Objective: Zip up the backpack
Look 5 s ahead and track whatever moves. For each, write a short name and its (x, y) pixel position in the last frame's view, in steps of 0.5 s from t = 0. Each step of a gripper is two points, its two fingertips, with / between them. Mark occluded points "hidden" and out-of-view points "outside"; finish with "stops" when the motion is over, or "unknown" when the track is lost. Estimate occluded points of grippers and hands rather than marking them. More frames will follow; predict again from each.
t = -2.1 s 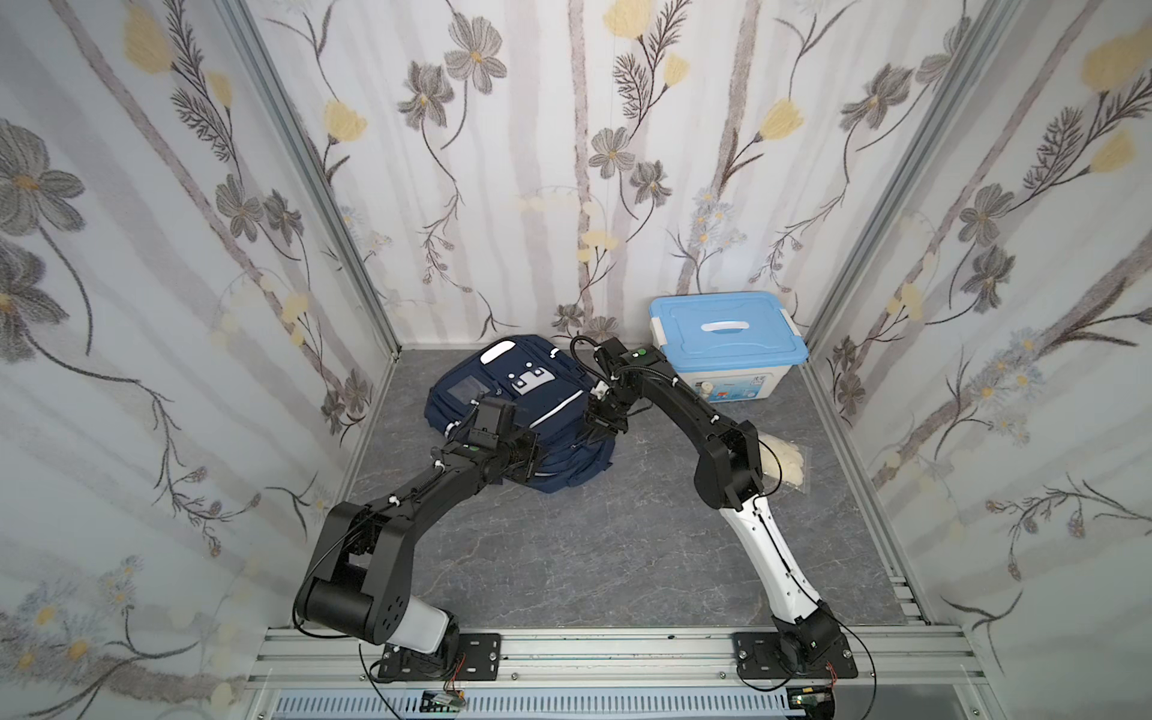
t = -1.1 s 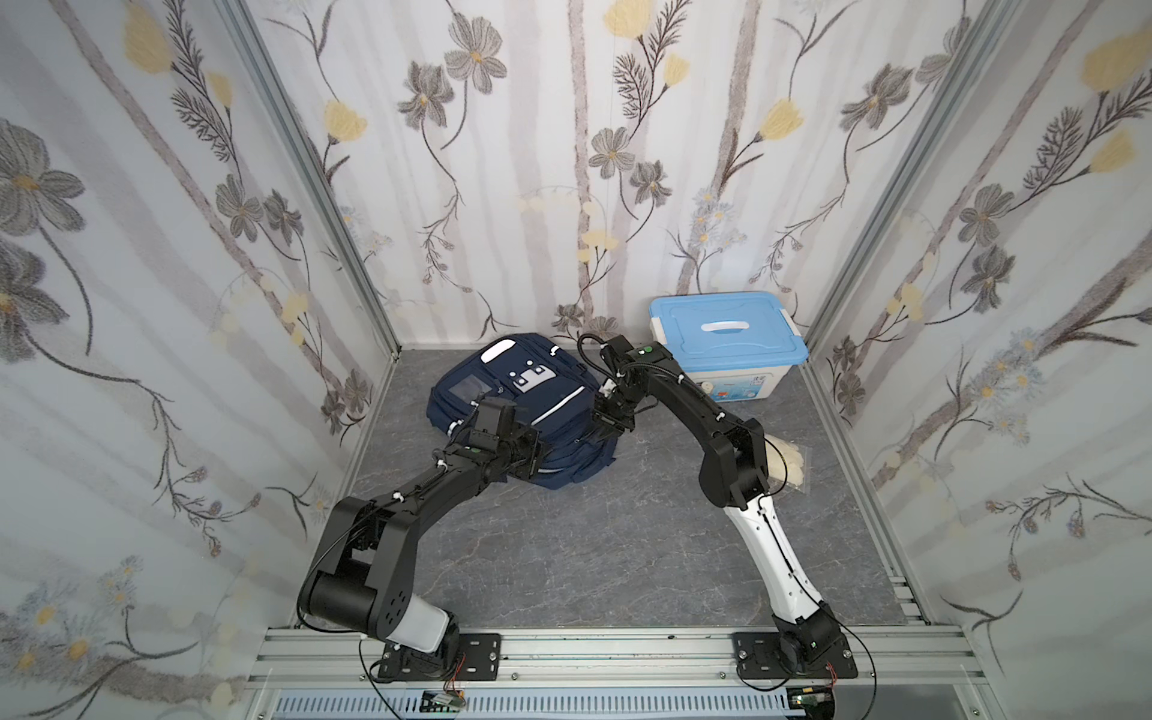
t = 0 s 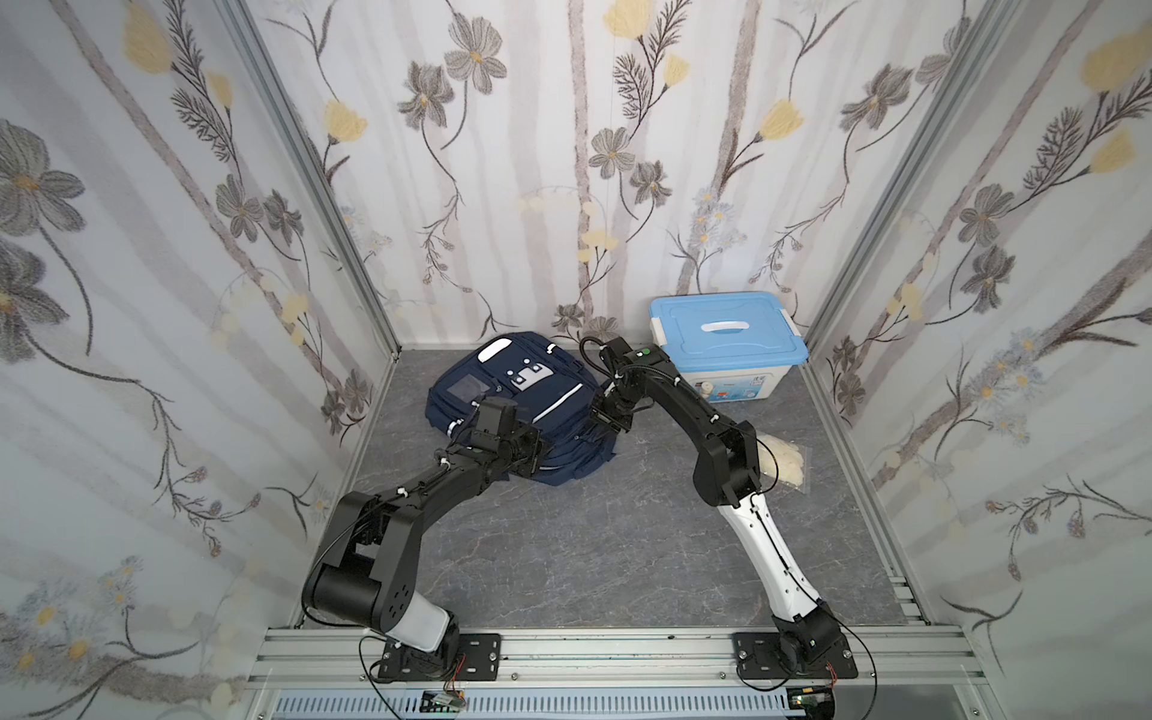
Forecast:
robot's left gripper: (554, 443)/(554, 442) (560, 443)/(561, 442) (562, 444)/(563, 443) (561, 450)/(561, 449) (535, 456)/(535, 455) (502, 465)/(502, 464) (491, 453)/(498, 430) (550, 468)/(556, 447) (576, 453)/(576, 453) (577, 465)/(577, 465) (577, 449)/(581, 442)
robot's right gripper: (583, 432)/(593, 439) (578, 428)/(589, 438) (580, 426)/(586, 434) (582, 433)/(583, 434) (595, 426)/(596, 427) (612, 430)/(613, 430) (600, 438)/(601, 439) (595, 438)/(596, 439) (595, 434)/(596, 435) (616, 411)/(617, 411) (598, 424)/(599, 425)

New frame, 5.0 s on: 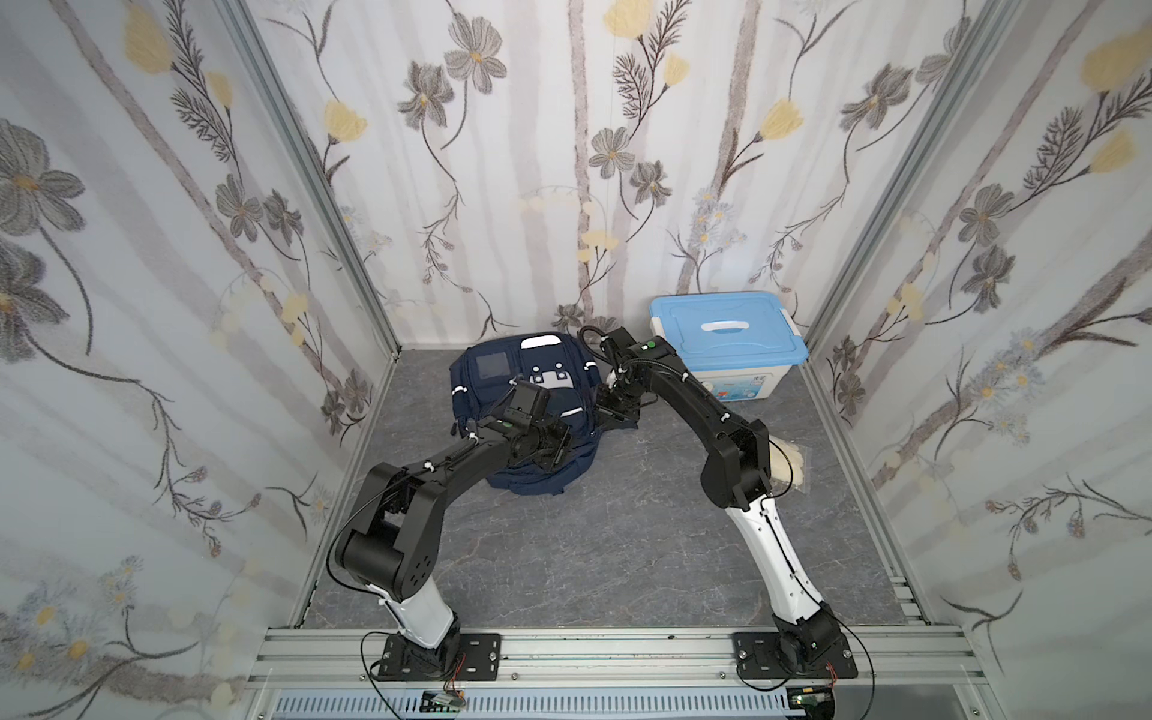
navy blue backpack: (527, 412) (524, 416) (522, 418) (521, 419) (522, 418) (536, 427) (554, 434) (565, 443) (578, 416) (585, 407) (583, 407)
robot's left gripper: (577, 449)/(581, 442) (564, 459)/(568, 450) (560, 463)/(565, 453) (553, 469)/(558, 454) (550, 460)/(554, 449) (559, 461)/(559, 459) (563, 465)/(564, 464) (560, 478)/(561, 477) (577, 428)/(577, 427) (606, 423)/(616, 400) (507, 400)/(520, 381)
robot's right gripper: (598, 424)/(599, 425) (592, 431)/(593, 432) (586, 432)/(587, 432) (583, 433)/(584, 433) (581, 436)/(582, 436) (604, 423)/(605, 423) (622, 409)/(623, 409) (616, 382)/(639, 391) (595, 392)/(630, 404) (607, 421)/(633, 446) (564, 400)/(587, 419)

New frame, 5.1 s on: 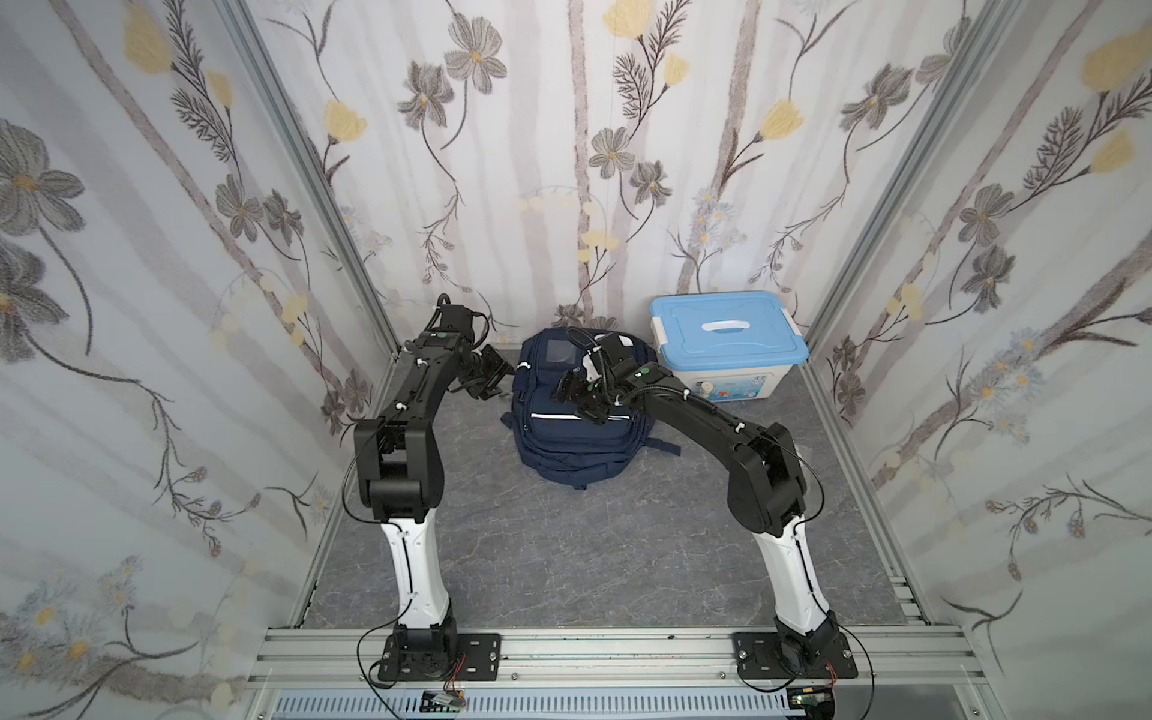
navy blue backpack: (583, 407) (583, 407) (601, 430) (605, 434) (607, 434) (605, 434) (606, 434) (611, 436) (626, 441) stops
robot's left gripper: (503, 388)/(517, 372) (489, 398)/(502, 391) (504, 398)/(517, 390) (506, 415)/(517, 397) (522, 422)/(530, 406) (520, 445)/(530, 429) (526, 429)/(534, 414) (533, 429)/(534, 428) (560, 423)/(561, 422) (561, 417)/(562, 416) (562, 413)/(562, 412)
robot's right gripper: (550, 396)/(575, 412) (564, 430)/(584, 435) (610, 463)/(636, 463) (607, 425)/(639, 427) (573, 428)/(606, 435) (577, 432)/(611, 440) (576, 437)/(610, 445) (567, 456)/(600, 464) (541, 485)/(570, 494) (555, 481)/(585, 485) (555, 474)/(586, 474)

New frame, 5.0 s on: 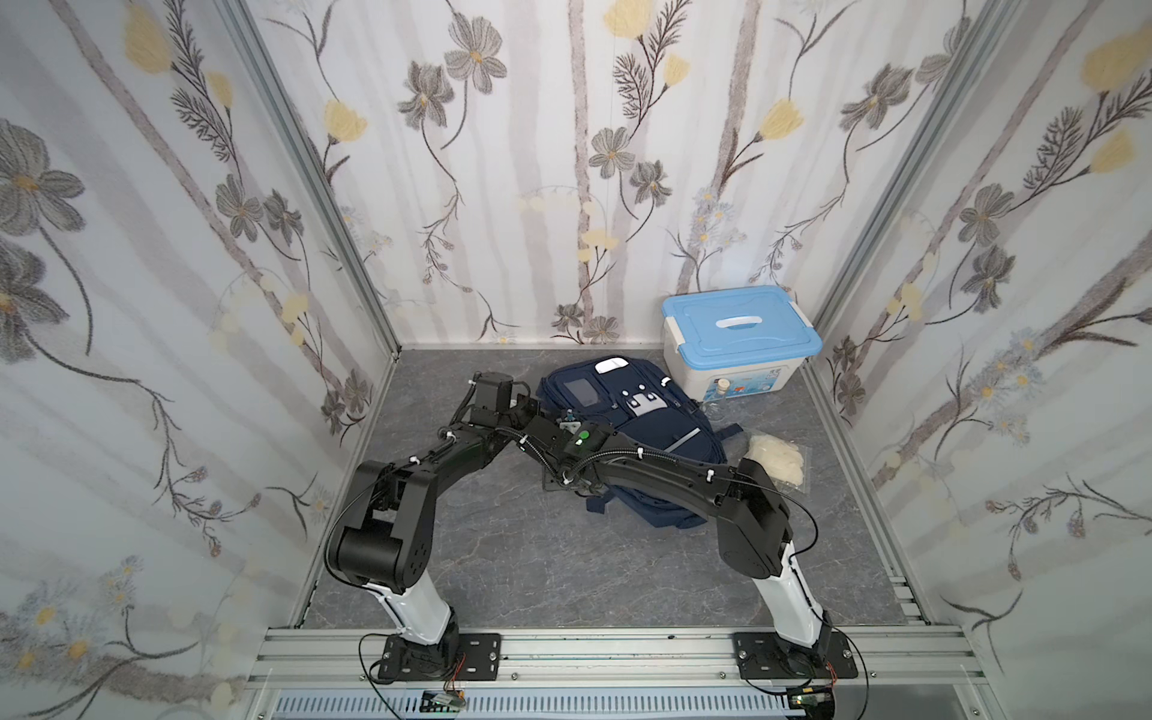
navy blue backpack: (634, 441) (629, 435) (624, 432) (608, 429) (577, 422) (565, 444) (562, 448) (564, 443) (565, 437) (554, 437) (542, 437)
robot's left gripper: (562, 413)/(562, 412) (562, 407)/(562, 406) (559, 406)/(559, 404) (539, 408)/(539, 407) (500, 415)/(500, 414) (493, 411)/(497, 384) (515, 493)/(518, 465) (518, 500)/(521, 475) (520, 485)/(520, 483) (475, 470)/(476, 468) (503, 472)/(517, 429)
robot's right gripper: (555, 474)/(586, 474) (559, 456)/(588, 453) (583, 447)/(584, 446) (581, 478)/(583, 478) (610, 510)/(612, 510) (533, 507)/(534, 507) (529, 498)/(530, 497) (528, 498)/(530, 497) (544, 510)/(545, 510) (599, 470)/(601, 470) (584, 483)/(586, 482)

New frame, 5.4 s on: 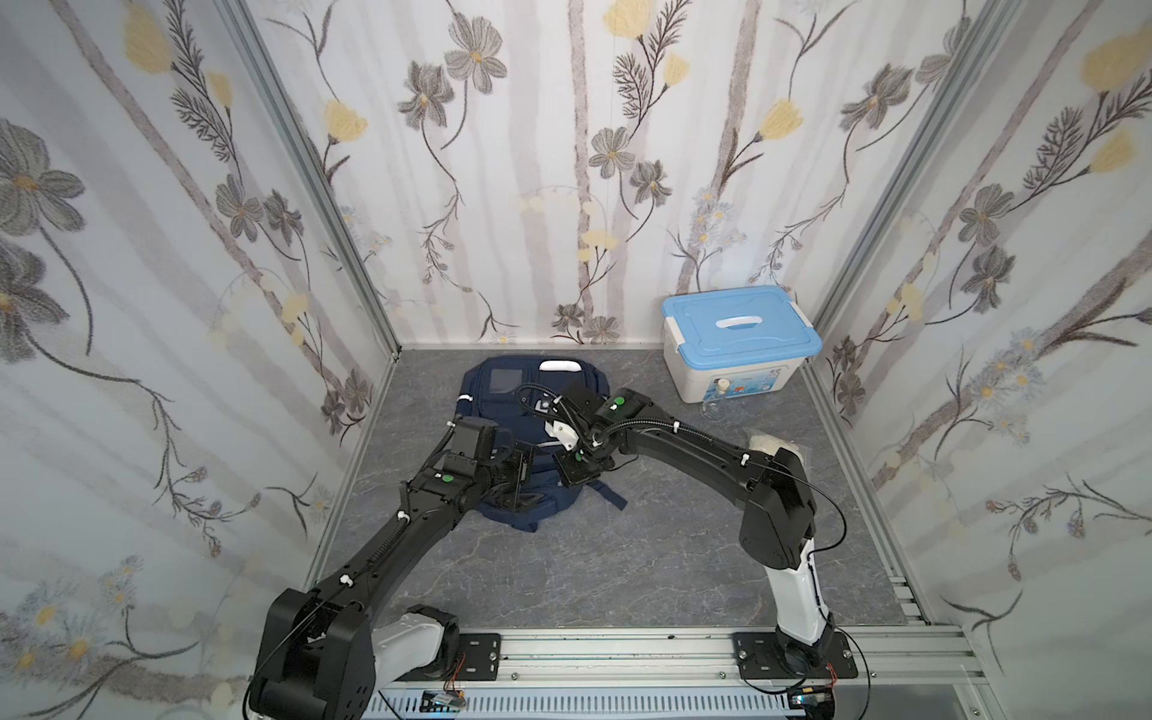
navy blue backpack: (533, 437) (531, 436) (526, 430) (517, 432) (516, 431) (515, 431) (515, 430) (514, 431) (511, 432) (511, 433) (508, 448)
robot's left gripper: (543, 493)/(550, 454) (553, 484)/(555, 469) (537, 476)/(537, 474) (523, 472)/(523, 470) (528, 466)/(528, 464) (528, 468)/(528, 466) (527, 469)/(526, 467) (526, 471)/(525, 470) (523, 472)/(523, 470) (503, 470)/(503, 469) (502, 475)/(514, 429)
robot's right gripper: (565, 482)/(567, 481) (562, 479)/(563, 478) (598, 493)/(599, 493) (607, 456)/(609, 455) (557, 467)/(569, 464) (546, 470)/(557, 464) (548, 483)/(558, 475) (546, 478)/(552, 473) (548, 484)/(548, 483) (594, 443)/(595, 443) (614, 455)/(646, 440)

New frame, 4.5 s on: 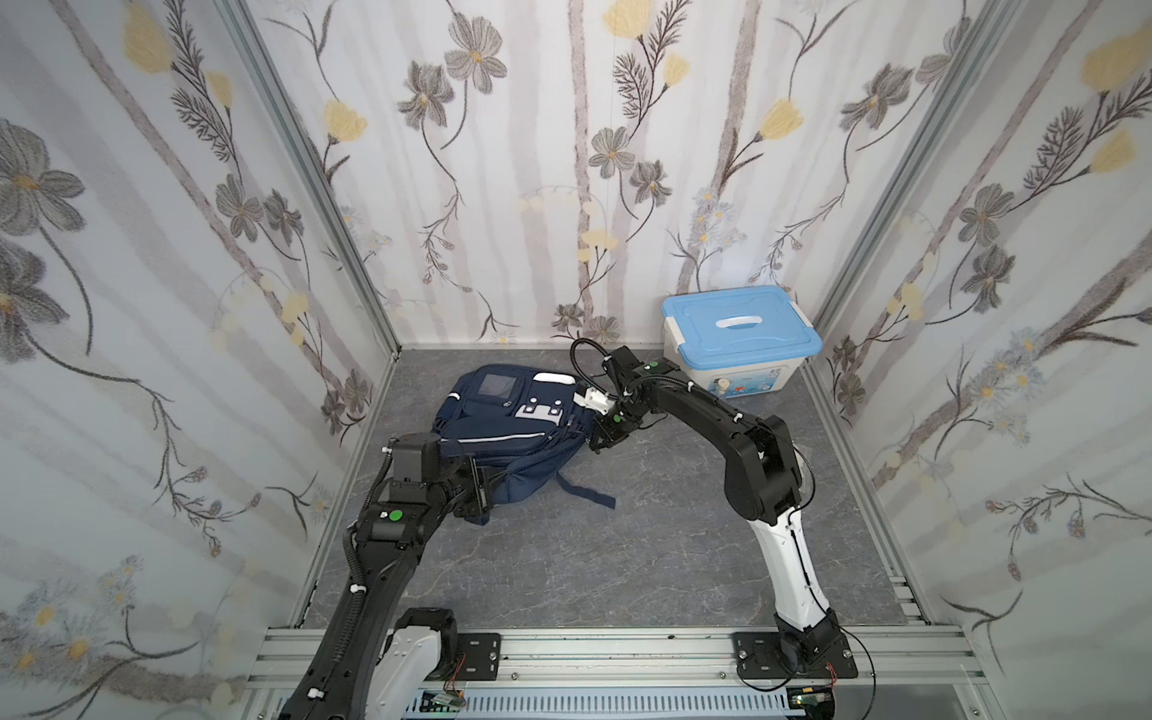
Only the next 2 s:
robot's left gripper: (504, 470)/(503, 469) (506, 479)/(514, 432) (429, 459)/(474, 448) (437, 450)/(479, 445) (440, 445)/(482, 441)
robot's right gripper: (595, 445)/(596, 445) (609, 456)/(640, 443) (729, 447)/(772, 443) (727, 448)/(769, 448) (723, 440)/(764, 438)

